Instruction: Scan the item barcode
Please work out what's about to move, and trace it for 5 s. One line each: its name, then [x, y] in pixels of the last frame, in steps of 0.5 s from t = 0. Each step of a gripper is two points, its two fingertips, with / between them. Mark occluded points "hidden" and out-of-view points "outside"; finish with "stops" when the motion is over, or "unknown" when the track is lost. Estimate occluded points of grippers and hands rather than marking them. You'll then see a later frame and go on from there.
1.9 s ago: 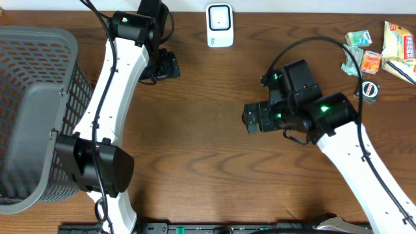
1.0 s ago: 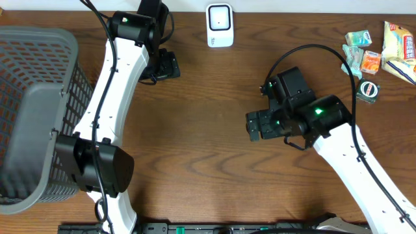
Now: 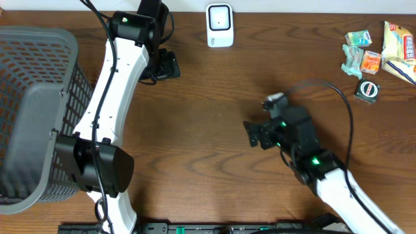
robot's right gripper: [246, 124]/[274, 114] [275, 138]/[306, 133] [276, 142]/[307, 136] [279, 140]/[310, 133] [285, 138]/[317, 133] [293, 134]/[326, 131] [304, 132]/[339, 133] [304, 132]/[340, 132] [299, 133]/[335, 131] stops

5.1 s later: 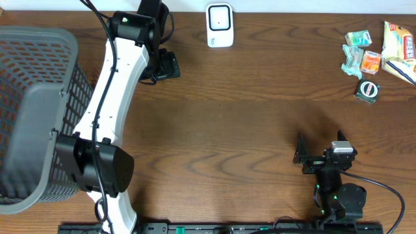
robot's left gripper: [135, 81]/[168, 75] [135, 81]/[168, 75] [134, 81]/[168, 75] [133, 85]/[167, 81] [138, 82]/[170, 80] [136, 99]/[168, 96] [135, 123]/[165, 120] [132, 130]/[162, 126] [128, 130]/[157, 126] [124, 133]/[155, 131] [123, 140]/[153, 138]

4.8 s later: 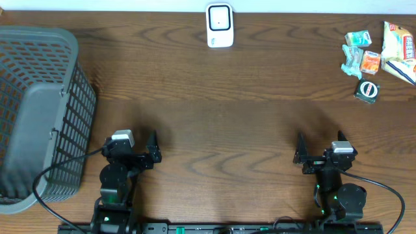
robot's left gripper: [123, 134]/[154, 132] [119, 135]/[151, 134] [118, 134]/[151, 134] [116, 132]/[150, 134] stops

